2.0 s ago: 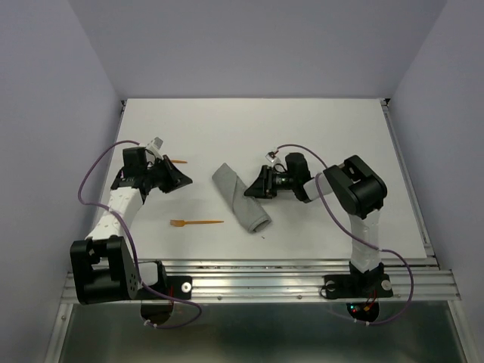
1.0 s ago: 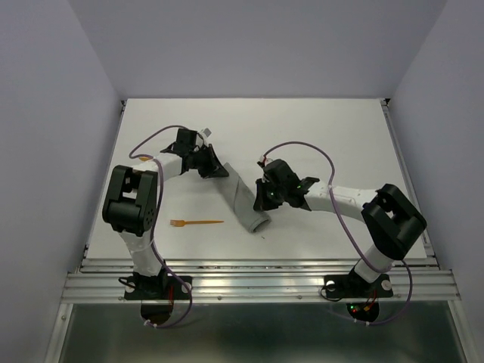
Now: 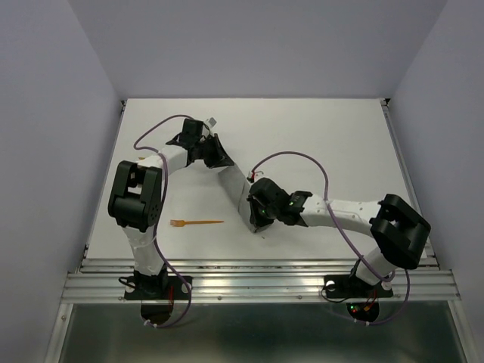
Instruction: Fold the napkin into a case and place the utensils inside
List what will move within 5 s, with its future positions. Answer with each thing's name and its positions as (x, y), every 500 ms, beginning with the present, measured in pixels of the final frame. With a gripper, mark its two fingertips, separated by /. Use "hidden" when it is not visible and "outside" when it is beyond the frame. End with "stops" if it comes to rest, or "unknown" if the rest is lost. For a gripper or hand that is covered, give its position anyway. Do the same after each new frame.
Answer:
gray folded napkin: (242, 197) (238, 191) (227, 168) (233, 167) stops
orange plastic fork: (196, 222) (196, 222) (196, 222) (196, 222) (196, 222) (192, 216) (189, 212) (199, 219) (205, 223) (205, 223) (197, 213)
robot's left gripper: (234, 163)/(234, 163) (229, 166)/(229, 166) (174, 142)/(174, 142) (159, 160)/(164, 156) (155, 162)/(161, 158) (153, 159)/(160, 154) (175, 197)/(180, 194) (197, 212)/(202, 208) (207, 203)/(212, 199) (165, 159)/(171, 155) (157, 167)/(163, 163)
robot's right gripper: (252, 219)/(252, 219) (249, 219)/(249, 219) (239, 188)/(239, 188) (236, 189)/(251, 182) (208, 238)/(221, 227) (187, 220)/(203, 211) (209, 208)/(227, 200) (232, 195)/(252, 189) (230, 204)/(249, 201) (202, 229)/(220, 223) (186, 209)/(201, 205)

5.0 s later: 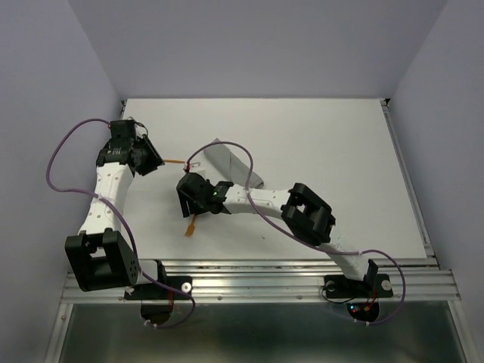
orange plastic fork: (197, 213) (201, 212) (205, 211) (207, 211) (232, 184) (241, 178) (246, 173) (243, 170) (240, 166) (238, 162) (235, 160)
robot's right gripper: (185, 210)/(201, 206) (199, 207)/(201, 206) (207, 215)/(216, 205) (211, 216)/(211, 216) (233, 184)/(233, 184) (249, 173)/(249, 173) (254, 176)/(254, 176) (255, 175)/(255, 175) (246, 167)/(246, 167) (245, 167)/(245, 167) (241, 164)/(241, 164)

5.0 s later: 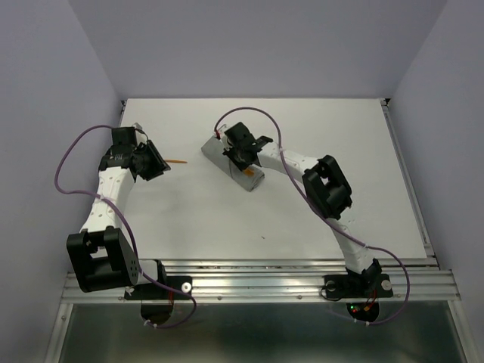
orange plastic knife: (163, 160) (163, 160) (163, 160) (163, 160) (163, 160) (163, 160) (163, 163) (174, 176) (177, 175) stops
robot's left gripper: (163, 171)/(169, 167) (163, 172)/(169, 168) (164, 173)/(170, 169) (164, 173)/(170, 169) (164, 173)/(172, 167) (156, 151)/(163, 145) (154, 158)/(162, 152) (182, 191)/(190, 186) (170, 188)/(178, 182) (172, 179)/(181, 170) (182, 173)/(182, 173)
robot's right gripper: (241, 164)/(241, 164) (239, 160)/(239, 160) (237, 159)/(237, 159) (236, 159)/(239, 156) (240, 164)/(248, 154) (253, 162)/(268, 150) (257, 173)/(273, 162) (253, 172)/(271, 164) (241, 182)/(259, 173) (241, 184)/(259, 175) (241, 189)/(258, 180)

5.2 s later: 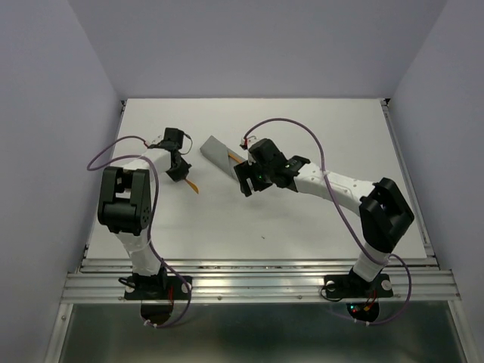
orange plastic knife: (182, 176) (214, 200) (230, 211) (230, 211) (230, 211) (230, 211) (233, 202) (240, 183) (252, 169) (253, 176) (249, 175)
robot's left gripper: (184, 178)/(184, 178) (226, 206)/(227, 206) (213, 198)/(224, 191) (172, 180)/(182, 171) (172, 177)/(182, 169) (172, 176)/(181, 168) (170, 176)/(179, 168) (170, 175)/(180, 168) (170, 176)/(180, 168) (171, 176)/(180, 168) (174, 173)/(183, 165)
robot's right gripper: (242, 189)/(260, 180) (242, 187)/(259, 178) (242, 191)/(259, 183) (227, 213)/(240, 205) (225, 205)/(227, 204) (227, 209)/(232, 205) (231, 203)/(231, 203) (236, 171)/(236, 171) (251, 167)/(251, 167) (252, 175)/(252, 175) (248, 173)/(248, 173)

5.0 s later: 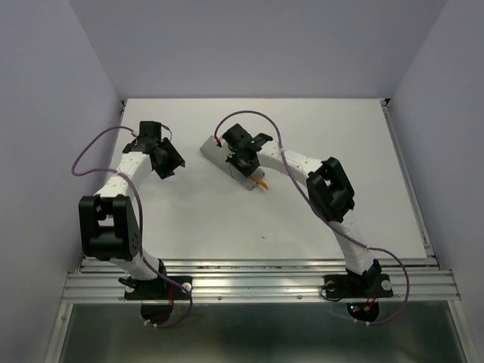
orange plastic knife: (249, 175) (247, 173) (243, 170) (239, 167) stops
robot's left gripper: (174, 173)/(183, 165) (186, 147)/(194, 141) (194, 143)/(202, 138) (201, 144)/(209, 139) (206, 144)/(214, 139) (207, 144)/(215, 139) stops
robot's right gripper: (248, 173)/(248, 173) (246, 172)/(246, 172) (241, 169)/(241, 169) (238, 166)/(238, 166) (236, 166)/(236, 166) (235, 165)/(235, 165) (232, 166)/(235, 163) (234, 168)/(237, 165) (237, 170)/(240, 167) stops

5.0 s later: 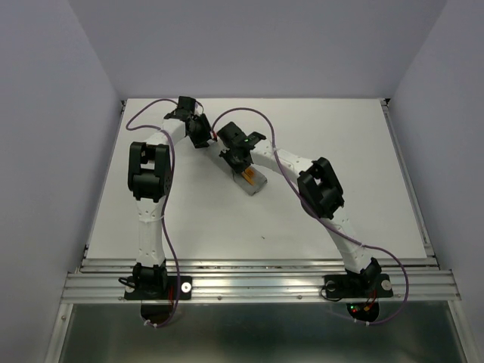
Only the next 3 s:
robot's left gripper: (210, 146)/(218, 141) (211, 147)/(219, 142) (212, 147)/(220, 142) (213, 147)/(221, 142) (213, 147)/(221, 142) (207, 148)/(216, 143) (190, 143)/(201, 138)
robot's right gripper: (239, 171)/(240, 170) (237, 169)/(237, 168) (235, 166)/(235, 166) (232, 166)/(235, 164) (236, 170)/(240, 167) (246, 156)/(259, 150) (286, 154)/(309, 156)

